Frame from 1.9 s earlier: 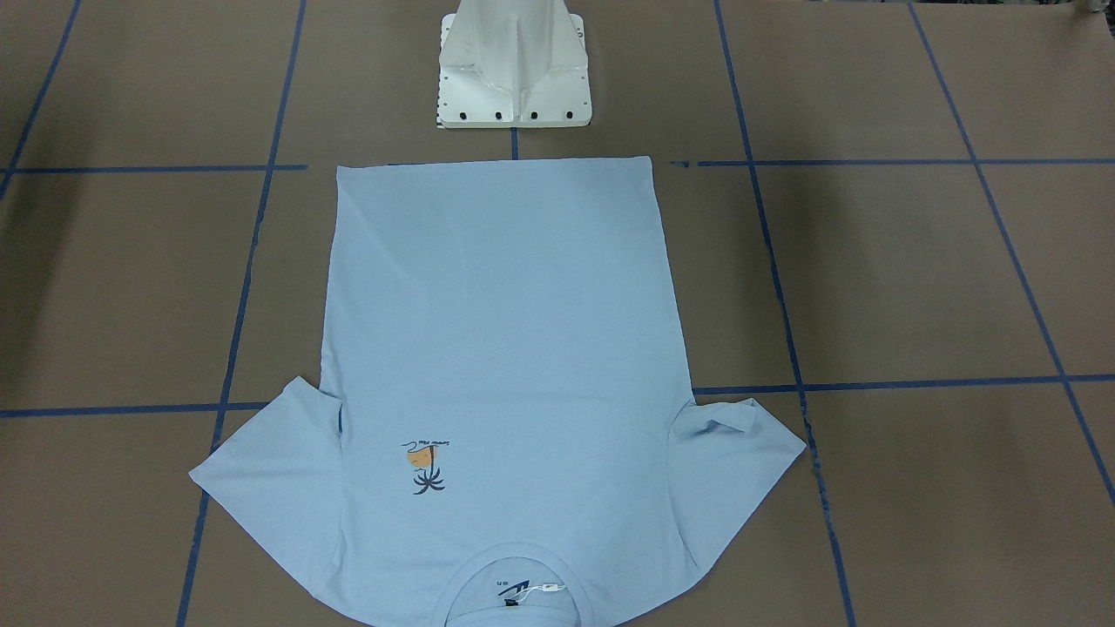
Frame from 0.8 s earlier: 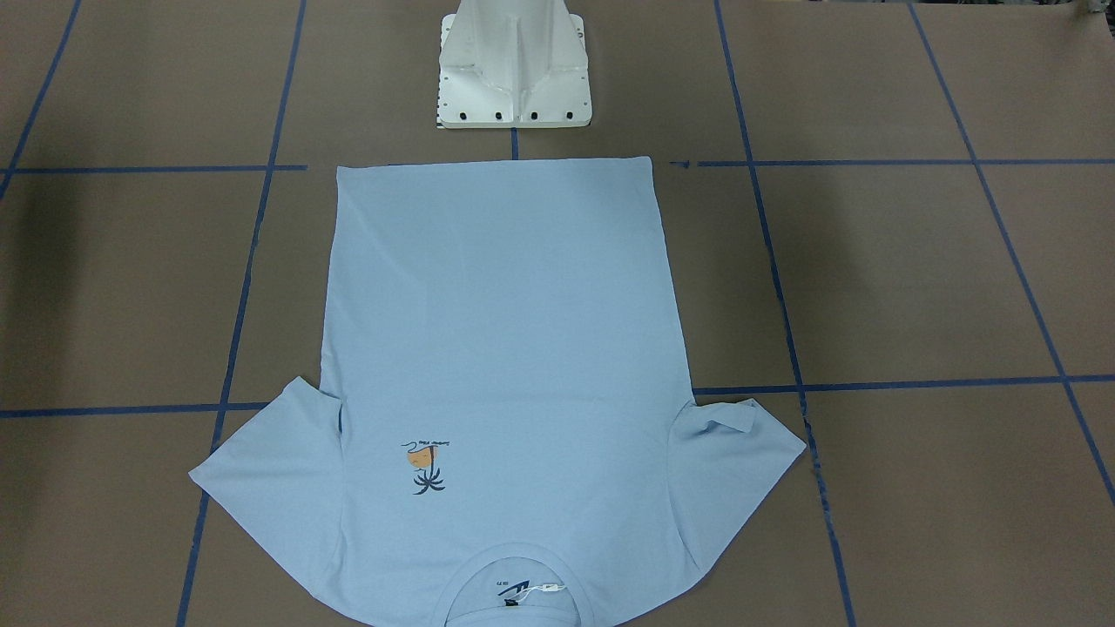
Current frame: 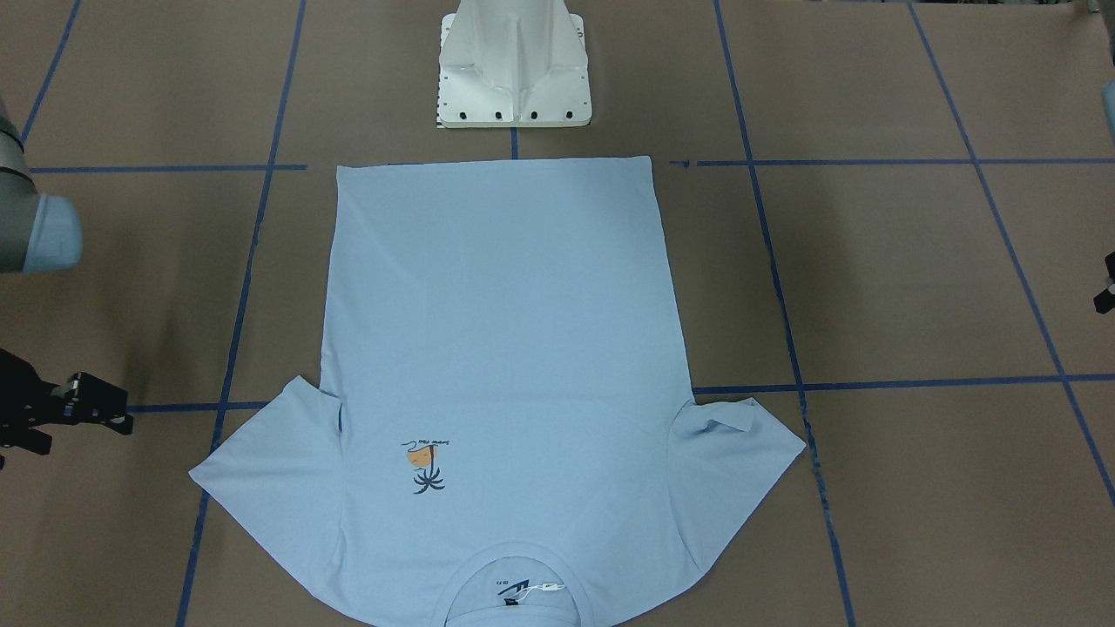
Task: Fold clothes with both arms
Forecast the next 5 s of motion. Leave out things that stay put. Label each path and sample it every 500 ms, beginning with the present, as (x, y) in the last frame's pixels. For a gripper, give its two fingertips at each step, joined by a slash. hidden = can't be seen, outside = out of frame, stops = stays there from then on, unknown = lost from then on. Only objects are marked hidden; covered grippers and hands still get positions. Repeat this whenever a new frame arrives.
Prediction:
robot's left gripper: outside/(1107, 311) outside/(1081, 317) outside/(1079, 318) outside/(1079, 319) outside/(1079, 319) outside/(1079, 319) outside/(1080, 319) outside/(1089, 319) outside/(1096, 322) outside/(1058, 355) (924, 413)/(855, 408)
robot's right gripper: (120, 425)/(45, 443) (193, 452)/(123, 470) (223, 464)/(158, 480) (227, 467)/(169, 482) (219, 471)/(183, 479) (206, 476)/(205, 476) (247, 468)/(246, 468) (366, 493)/(365, 493) (443, 510)/(426, 515) (463, 500)/(398, 513) (419, 445)/(342, 450)

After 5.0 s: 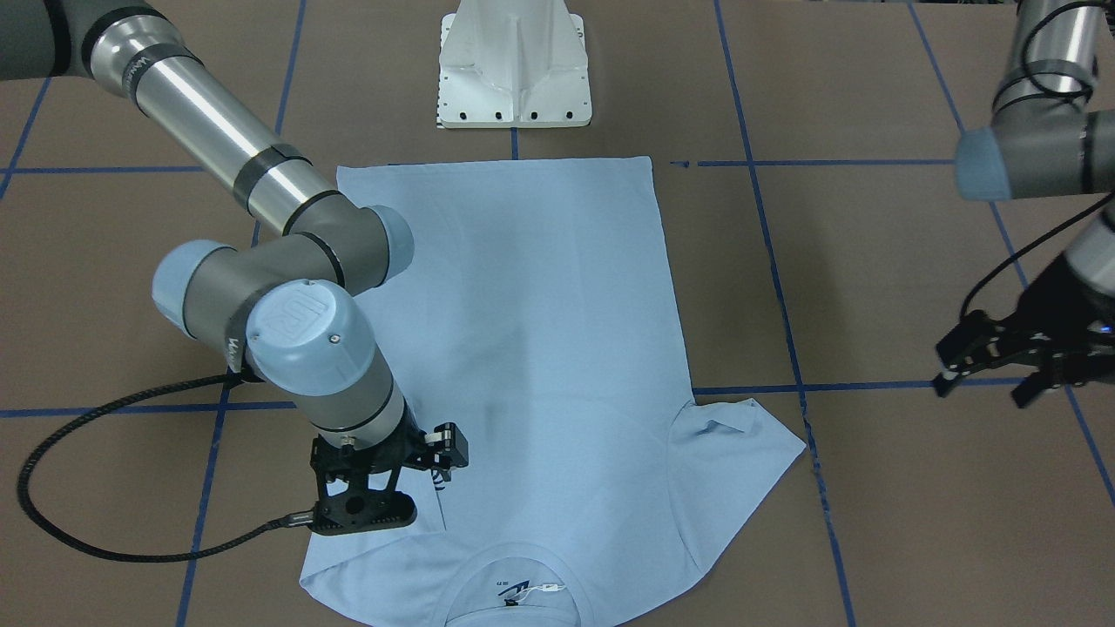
robot's left gripper: (927, 412)/(858, 407) (835, 455)/(774, 461) (819, 457)/(765, 463) (813, 458)/(771, 462) (795, 460)/(782, 461) (777, 450)/(776, 450) (673, 466)/(672, 466) (610, 496)/(610, 496) (579, 487)/(561, 490) (604, 485)/(552, 491) (641, 457)/(589, 461)
robot's right gripper: (421, 447)/(343, 452) (363, 360)/(281, 360) (353, 348)/(272, 347) (353, 351)/(273, 349) (354, 352)/(273, 350) (353, 353)/(273, 351) (352, 353)/(273, 351) (349, 356)/(270, 353) (344, 360)/(266, 359) (346, 360)/(269, 358) (354, 358)/(278, 357)

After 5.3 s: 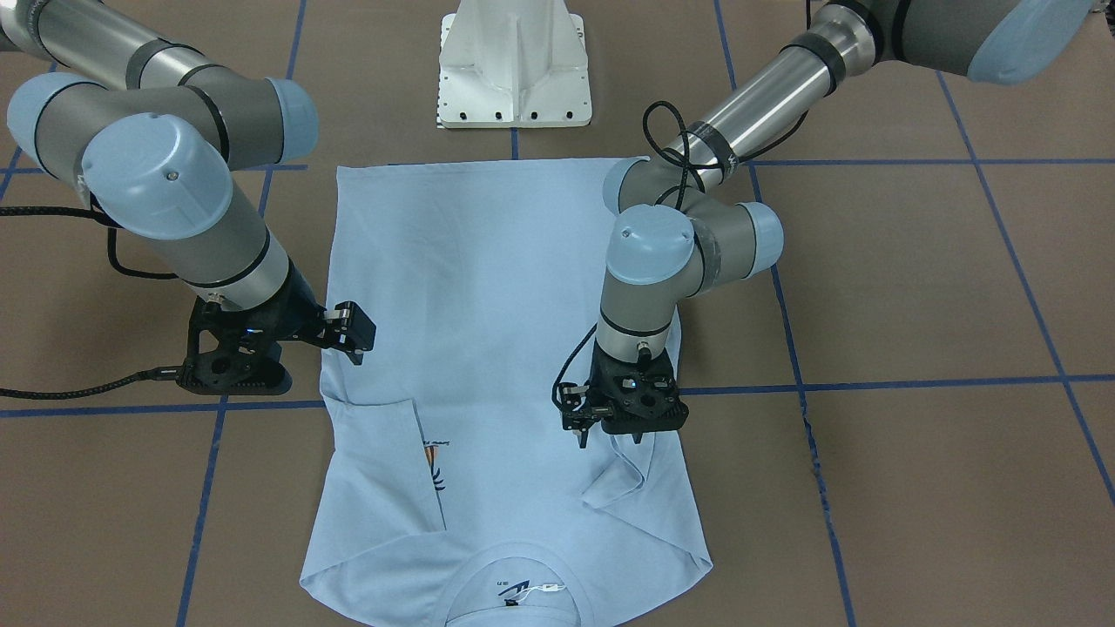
robot's left gripper: (633, 442)/(582, 445) (631, 439)/(587, 442) (632, 446)/(600, 445) (629, 447)/(601, 446) (625, 440)/(597, 438) (622, 436)/(599, 435) (609, 435)/(608, 435) (610, 427)/(609, 427) (611, 406)/(610, 406) (602, 387)/(601, 386) (630, 389)/(594, 378)
robot's right gripper: (356, 358)/(281, 357) (353, 358)/(278, 357) (351, 358)/(276, 357) (346, 359)/(272, 357) (343, 359)/(269, 357) (341, 359)/(267, 358) (340, 359)/(266, 358) stops

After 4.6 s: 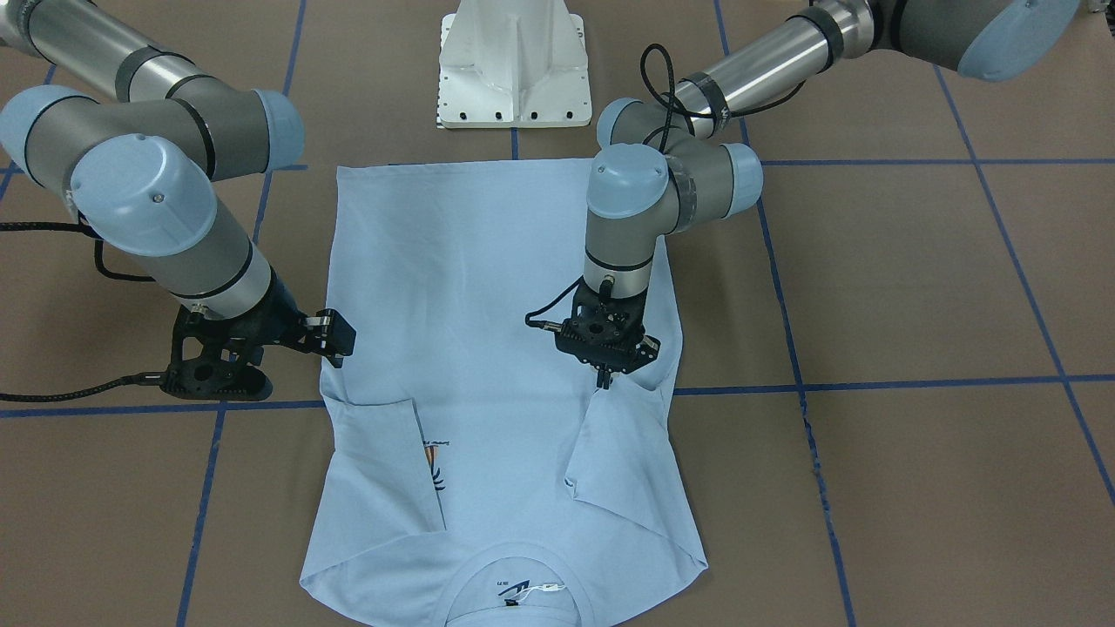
robot's left gripper: (603, 386)/(602, 386) (637, 389)/(596, 376) (716, 336)/(652, 314) (762, 265)/(697, 242) (767, 258)/(701, 235) (767, 258)/(702, 235) (767, 259)/(702, 236) (768, 260)/(703, 237) (737, 228)/(675, 218) (662, 161)/(613, 167) (657, 141)/(613, 155)
robot's right gripper: (337, 360)/(263, 358) (331, 363)/(259, 364) (346, 305)/(279, 307) (381, 199)/(324, 198) (365, 176)/(312, 175) (376, 176)/(328, 176) (366, 180)/(345, 180) (357, 180)/(355, 180) (365, 171)/(363, 171) (369, 166)/(367, 166) (373, 167)/(371, 167)

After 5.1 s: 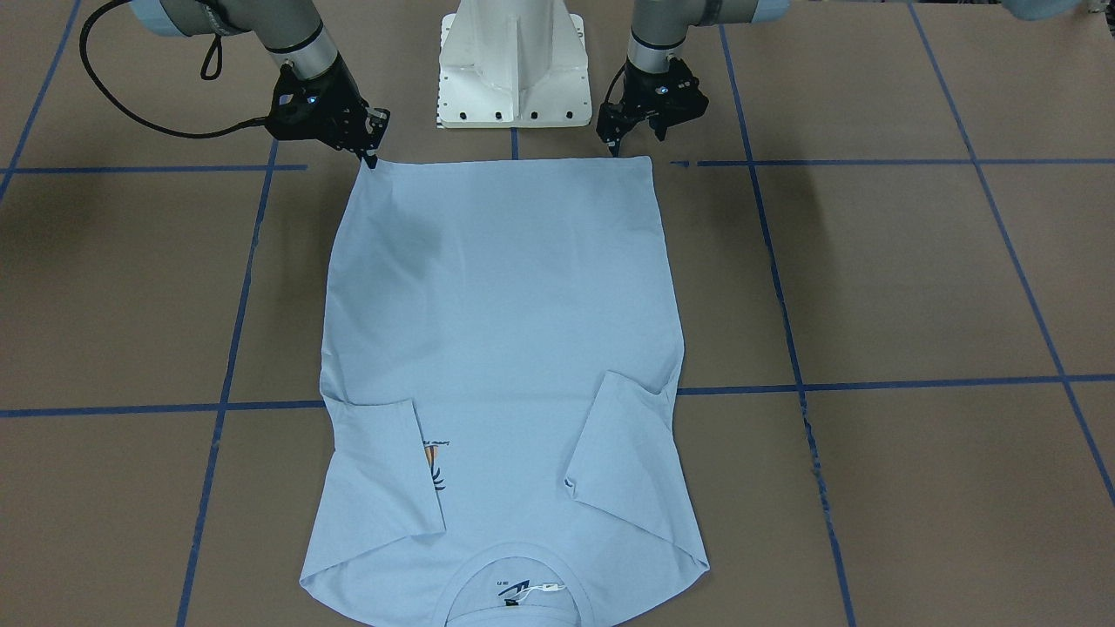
light blue T-shirt: (505, 404) (505, 404) (505, 403) (507, 398) (509, 389) (509, 376) (508, 354) (503, 286) (502, 292) (502, 317) (502, 342)
robot's left gripper: (657, 143)/(615, 156) (665, 158)/(625, 172) (664, 163)/(629, 175) (655, 166)/(633, 174) (646, 170)/(641, 172) (643, 154)/(641, 155) (635, 123)/(633, 123) (626, 51)/(624, 51) (627, 61)/(625, 61) (655, 131)/(652, 131) (680, 227)/(677, 228)
robot's right gripper: (374, 167)/(372, 167) (373, 169)/(372, 169) (372, 170)/(371, 170) (371, 171)/(369, 171) (369, 172)/(368, 172) (368, 162)/(367, 162) (355, 109)/(353, 109) (347, 54)/(346, 54) (337, 86)/(336, 86) (314, 177)/(312, 178) (319, 269)/(318, 269)

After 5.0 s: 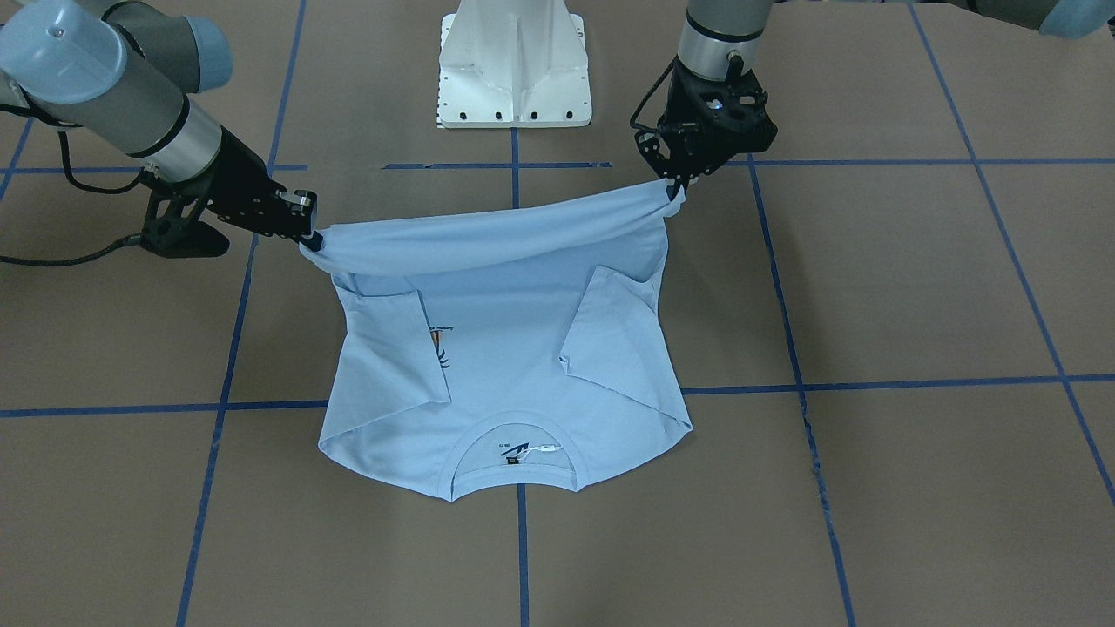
light blue T-shirt: (502, 341) (503, 352) (505, 363) (505, 369) (506, 371) (506, 371) (507, 371) (507, 371) (507, 371) (496, 361) (468, 337)
robot's left gripper: (679, 225)/(677, 225) (686, 337)/(683, 337) (696, 403)/(694, 403) (700, 423)/(698, 424) (690, 424)/(687, 424) (706, 419)/(669, 424) (719, 412)/(655, 419) (713, 406)/(648, 412) stops
robot's right gripper: (319, 267)/(318, 267) (316, 363)/(314, 363) (321, 415)/(319, 415) (323, 437)/(321, 437) (328, 437)/(326, 436) (339, 434)/(320, 431) (351, 402)/(293, 398) (348, 304)/(293, 308) (365, 278)/(313, 282) (360, 276)/(334, 278) (342, 269)/(340, 269)

